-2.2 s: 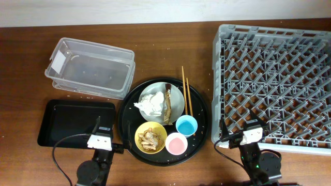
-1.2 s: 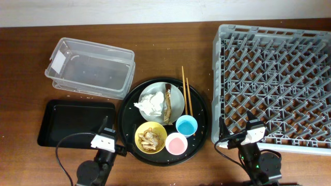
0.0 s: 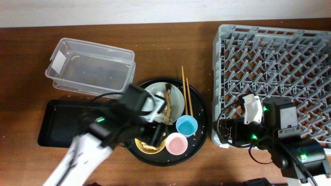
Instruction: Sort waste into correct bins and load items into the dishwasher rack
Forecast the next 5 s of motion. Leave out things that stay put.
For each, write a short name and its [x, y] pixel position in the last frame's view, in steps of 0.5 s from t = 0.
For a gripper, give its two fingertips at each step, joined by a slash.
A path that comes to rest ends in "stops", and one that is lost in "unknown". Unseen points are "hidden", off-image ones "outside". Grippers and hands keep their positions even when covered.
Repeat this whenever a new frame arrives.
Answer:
pink cup: [176, 144] [175, 145] [170, 134] [169, 117] [184, 117] [224, 111] [255, 113] [251, 113] [247, 112] hidden hidden
blue cup: [187, 126] [187, 126] [187, 126] [187, 126] [187, 126] [187, 126] [186, 126] [184, 126] [182, 126] [176, 108] [173, 99]
robot's left gripper: [150, 127]/[167, 135] [166, 140]/[172, 143] [155, 124]/[155, 124] [157, 114]/[157, 114] [160, 117]/[160, 118] [146, 115]/[158, 120] [145, 115]/[157, 120] [167, 114]/[182, 122] [177, 126]/[177, 126] [162, 96]/[162, 96] [165, 96]/[165, 96]
robot's right gripper: [213, 124]/[236, 121] [213, 127]/[236, 124] [209, 121]/[229, 117] [176, 131]/[185, 112] [175, 135]/[176, 118] [249, 112]/[265, 115] [243, 108]/[263, 116] [226, 108]/[248, 113] [223, 113]/[245, 117] [197, 114]/[210, 106] [176, 117]/[186, 102]

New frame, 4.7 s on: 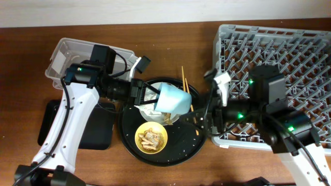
blue cup: [173, 99] [173, 98] [199, 94] [225, 91] [273, 109] [277, 117] hidden hidden hidden hidden hidden
yellow bowl: [151, 137] [151, 137] [151, 137] [151, 137] [151, 137] [151, 137] [151, 137] [149, 137] [140, 138] [107, 121] [94, 110]
food scraps: [150, 139] [150, 139] [150, 139] [150, 139] [150, 139] [150, 139] hidden hidden hidden [93, 122] [93, 125]
robot's left gripper: [166, 97]/[166, 97] [166, 97]/[166, 97] [168, 98]/[168, 98] [160, 102]/[169, 103] [157, 103]/[168, 105] [157, 104]/[167, 106] [161, 139]/[172, 143] [164, 143]/[164, 143] [158, 143]/[158, 143] [105, 115]/[105, 115] [95, 103]/[95, 103]
robot's right gripper: [181, 118]/[189, 102] [175, 116]/[188, 100] [174, 115]/[180, 97] [210, 103]/[219, 97] [284, 112]/[296, 123] [267, 101]/[286, 117] [241, 107]/[268, 110] [238, 105]/[263, 111] stops

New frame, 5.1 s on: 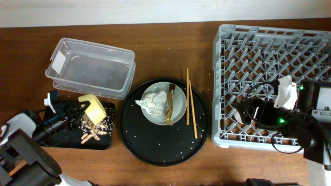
yellow bowl: [93, 108] [95, 110] [111, 120] [135, 136] [144, 141] stops
crumpled white napkin: [153, 103] [153, 103] [153, 103] [153, 103] [153, 103] [152, 99] [149, 91] [108, 79] [100, 81] stops
gold and brown wrapper: [170, 104] [170, 104] [170, 104] [170, 104] [170, 104] [170, 104] [170, 104] [170, 104] [170, 104] [155, 97] [120, 77]
robot's left gripper: [90, 103]/[90, 103] [93, 106]/[93, 106] [116, 115]/[116, 115] [147, 139]/[147, 139] [154, 133]/[168, 136] [140, 97]/[157, 100] [144, 85]/[144, 85] [94, 67]/[114, 64] [165, 103]/[181, 108] [156, 83]/[156, 83] [97, 60]/[126, 60]

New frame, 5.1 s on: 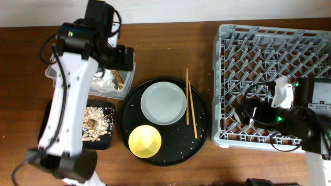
yellow bowl: [145, 141] [145, 141] [145, 141] [145, 141] [145, 141] [145, 141] [163, 132] [253, 65] [273, 71] [264, 76] [256, 80]
robot's left gripper: [101, 63]/[131, 65] [150, 73]/[181, 92] [110, 103]/[141, 116] [115, 119]/[142, 128] stops
robot's right gripper: [236, 109]/[261, 115] [234, 107]/[259, 114] [227, 105]/[250, 114] [225, 107]/[247, 117] [222, 99]/[243, 111] [159, 122]/[183, 118] [165, 142]/[165, 142] [287, 77]/[287, 77] [292, 77]/[292, 77] [240, 83]/[250, 80] [171, 120]/[183, 120]

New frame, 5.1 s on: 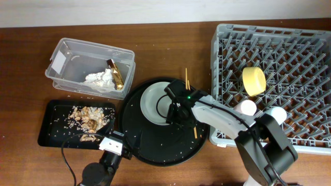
grey plate: [163, 103] [229, 79] [295, 54] [282, 70] [287, 72] stops
wooden chopstick: [187, 96] [187, 96] [187, 96] [187, 96] [187, 96] [179, 100] [173, 104] [209, 83] [231, 76] [229, 80] [229, 80]
wooden chopstick: [193, 110] [193, 110] [193, 110] [193, 110] [193, 110] [194, 110] [194, 111] [193, 112] [193, 112] [196, 109] [211, 99]
robot's right gripper: [169, 121]/[180, 124] [177, 122]/[177, 122] [316, 79]/[316, 79] [294, 73]/[296, 73] [181, 99]/[194, 97] [181, 108]/[181, 108] [178, 114]/[185, 110] [201, 85]/[201, 85] [199, 96]/[208, 94] [192, 111]/[193, 111] [227, 76]/[230, 76]

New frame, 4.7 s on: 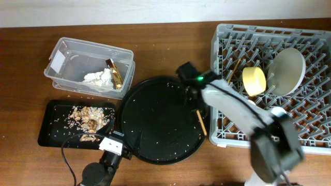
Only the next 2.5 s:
wooden chopstick: [197, 108] [220, 93] [224, 94] stops
robot's right gripper: [196, 105]/[196, 105] [218, 82]/[232, 83] [246, 113]/[280, 111] [236, 112]/[262, 114] stops

